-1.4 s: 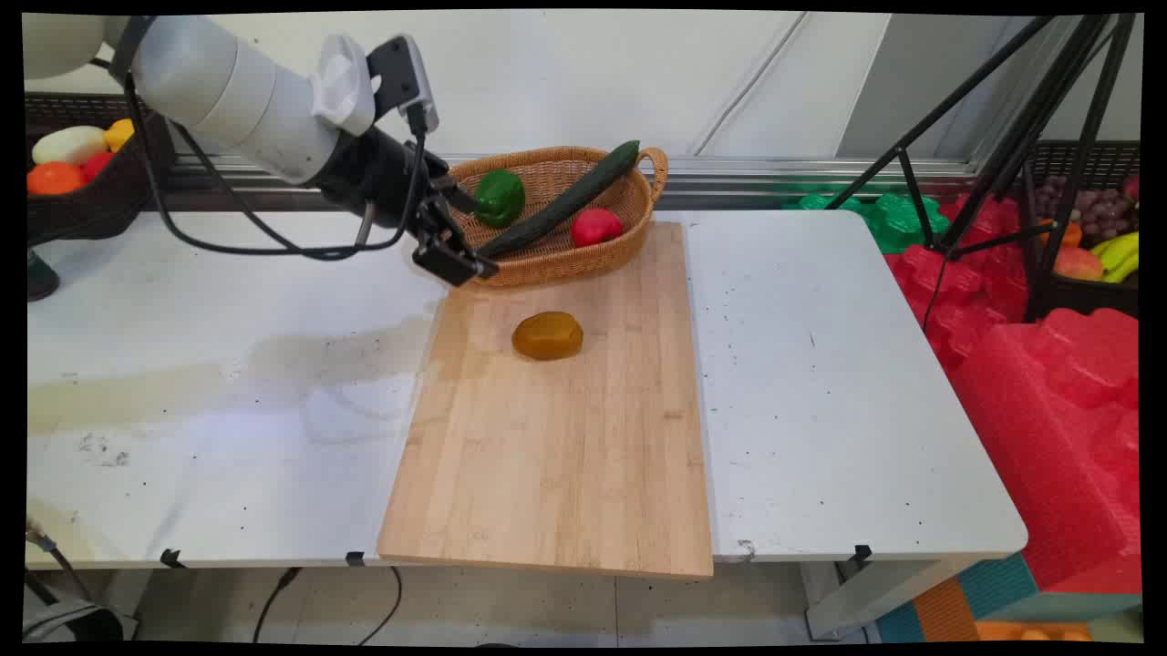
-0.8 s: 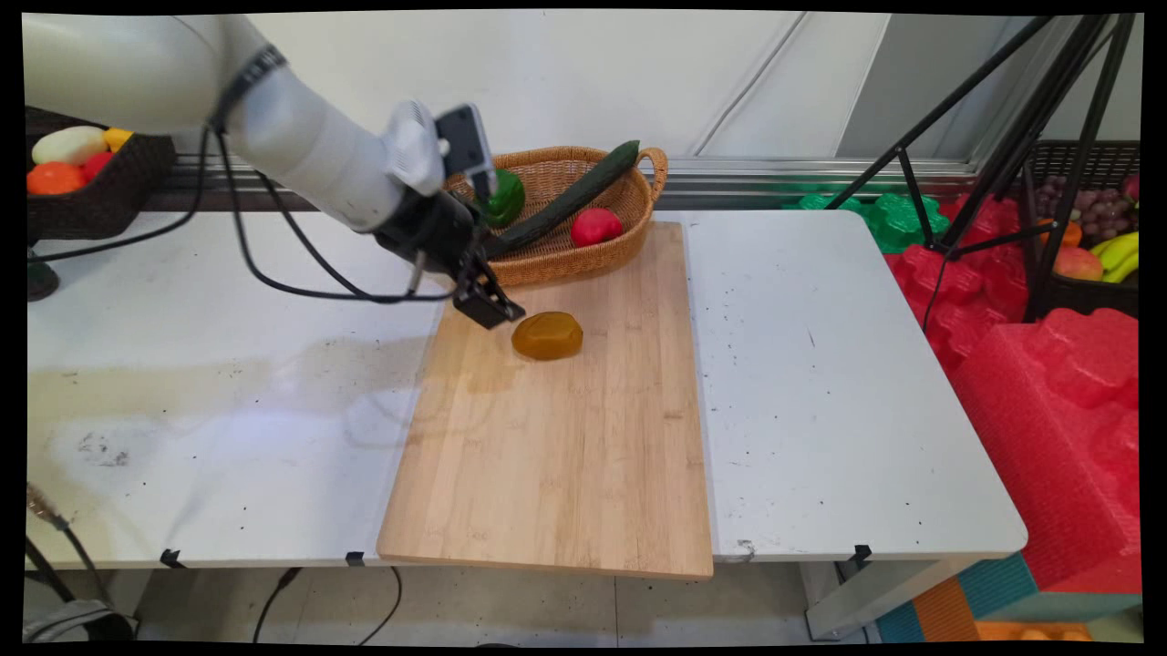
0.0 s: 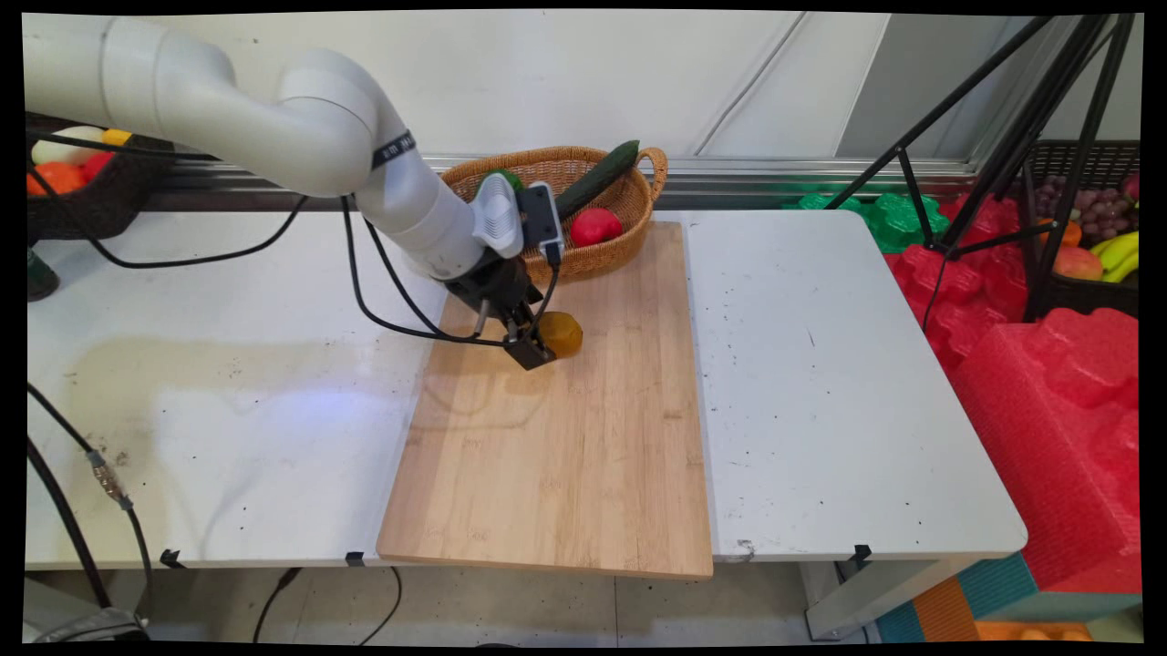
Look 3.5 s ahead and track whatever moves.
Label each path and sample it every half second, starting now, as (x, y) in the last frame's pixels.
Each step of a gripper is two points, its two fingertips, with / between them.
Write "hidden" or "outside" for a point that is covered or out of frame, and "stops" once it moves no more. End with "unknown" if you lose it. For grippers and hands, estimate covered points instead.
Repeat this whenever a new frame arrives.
yellow-brown oval fruit: (547, 335) (552, 335) (552, 299) (524, 228) (507, 174) (505, 171) (512, 193) (516, 208)
black robot gripper: (547, 359)/(540, 304) (556, 352)/(550, 314) (558, 317)/(548, 279) (528, 243)/(517, 208) (515, 187)/(504, 157) (514, 182)/(503, 154) (520, 205)/(510, 177) (523, 220)/(514, 191)

